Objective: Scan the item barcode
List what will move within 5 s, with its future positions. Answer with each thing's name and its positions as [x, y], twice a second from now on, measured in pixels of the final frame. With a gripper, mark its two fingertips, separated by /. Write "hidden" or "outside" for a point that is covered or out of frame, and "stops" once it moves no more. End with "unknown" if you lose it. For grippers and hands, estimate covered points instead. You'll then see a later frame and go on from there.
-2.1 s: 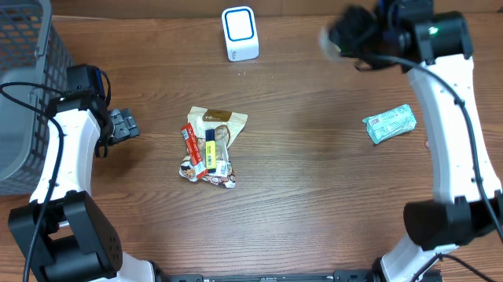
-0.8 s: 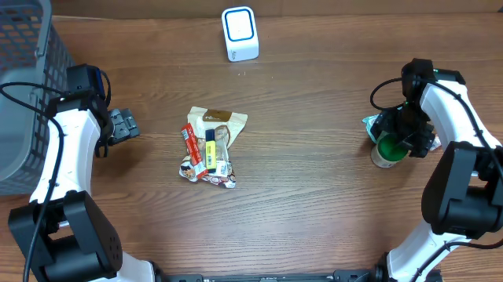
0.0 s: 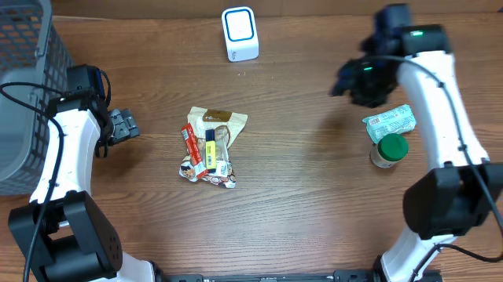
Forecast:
yellow highlighter with dark cap: [211, 151] [211, 151] [211, 151] [211, 151] [211, 151] [213, 151] [216, 151] [228, 141] [247, 132] [259, 123] [253, 47]
robot's right gripper: [322, 98]/[340, 103] [219, 125]/[232, 122] [210, 144]/[222, 141] [209, 146]/[218, 145] [208, 150]/[217, 149] [208, 152]/[214, 151] [217, 149]/[219, 149] [225, 143]/[227, 143] [255, 130]/[256, 130] [261, 121]/[263, 120] [261, 40]/[262, 39]

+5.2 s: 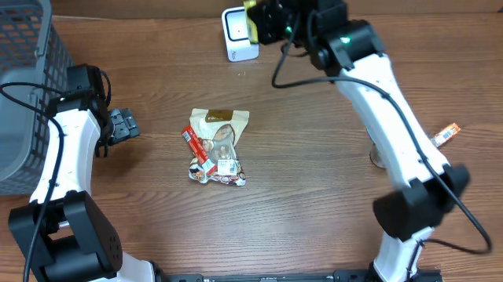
yellow highlighter with dark cap: [251, 16] hidden [227, 4] [231, 8] [251, 11] hidden [354, 119] [358, 129] stops
robot's right gripper: [253, 13]/[254, 12] [236, 1]/outside [233, 10]/[234, 10] [237, 18]/[238, 17] [257, 6]/[258, 5] [329, 64]/[331, 63] [357, 120]/[358, 121] [357, 120]/[369, 122] [325, 117]/[338, 120] [231, 140]/[242, 136] [210, 156]/[221, 150]

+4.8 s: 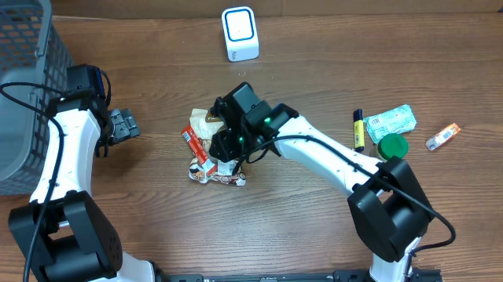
red stick packet: [199, 150] [199, 149] [205, 147] [235, 154] [259, 160] [255, 128] [272, 62] [270, 15] [251, 13] [263, 16] hidden
beige snack pouch: [219, 147] [219, 147] [224, 148] [237, 149] [241, 148] stops
robot's right gripper: [213, 154]/[225, 148] [205, 165]/[217, 158] [212, 165]/[212, 165] [249, 162]/[249, 162] [284, 184]/[284, 184] [275, 153]/[275, 153] [290, 84]/[290, 84] [280, 45]/[280, 45] [273, 44]/[273, 44] [278, 44]/[278, 44] [337, 66]/[337, 66]

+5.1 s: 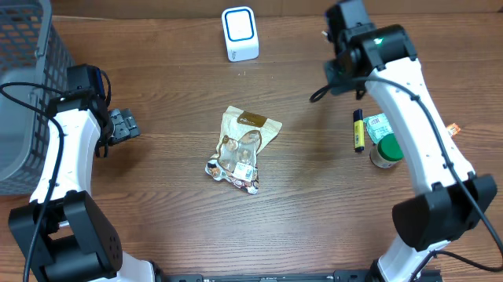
beige snack pouch: [241, 148] [241, 148] [241, 148] [241, 148] [248, 145] [258, 143] [268, 140] [258, 87] [243, 21] hidden [248, 5]
robot's right gripper: [350, 83]/[350, 83] [356, 121]/[374, 119] [310, 108]/[327, 107] [245, 134]/[266, 117] [258, 143]/[270, 135] [265, 136]/[268, 135] [295, 132]/[297, 132] [293, 115]/[295, 114] [278, 19]/[281, 17] outside [257, 6]/[259, 5]

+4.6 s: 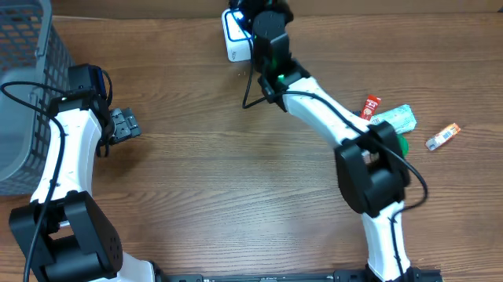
beige snack pouch: hidden [247, 5] [236, 16] [261, 22] [300, 107] [313, 135] stops
robot's left gripper: [91, 146]/[130, 133] [91, 146]/[130, 133] [91, 146]/[130, 133] [91, 146]/[130, 133] [91, 146]/[130, 133] [91, 146]/[130, 133] [89, 139]/[129, 125] [27, 152]/[87, 127] [55, 201]/[108, 178] [75, 158]/[130, 153] [113, 161]/[155, 156]
robot's right gripper: outside [250, 11]/[252, 10] [237, 26]/[238, 25] [275, 29]/[277, 28] [307, 101]/[344, 89] [317, 95]/[355, 89] stops

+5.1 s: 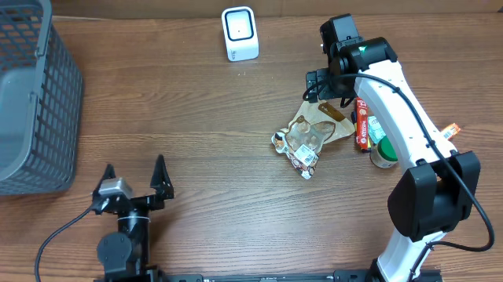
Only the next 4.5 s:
robot's right gripper: [316, 95]/[355, 89] [316, 95]/[355, 89] [316, 95]/[355, 89] [323, 85]/[365, 79] [415, 110]/[483, 107] [441, 194]/outside [402, 157]/[450, 146] [357, 157]/[396, 148] [346, 163]/[382, 158] [346, 163]/[382, 158]

